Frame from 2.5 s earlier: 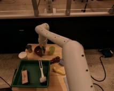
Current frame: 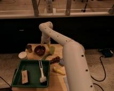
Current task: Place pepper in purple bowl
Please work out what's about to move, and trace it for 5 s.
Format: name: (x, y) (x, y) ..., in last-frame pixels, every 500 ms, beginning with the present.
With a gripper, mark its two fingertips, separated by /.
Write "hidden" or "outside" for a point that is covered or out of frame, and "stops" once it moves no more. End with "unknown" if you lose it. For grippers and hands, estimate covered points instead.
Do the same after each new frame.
robot gripper: (42, 46)/(49, 48) (40, 44)/(52, 47) (41, 44)/(53, 47) stops

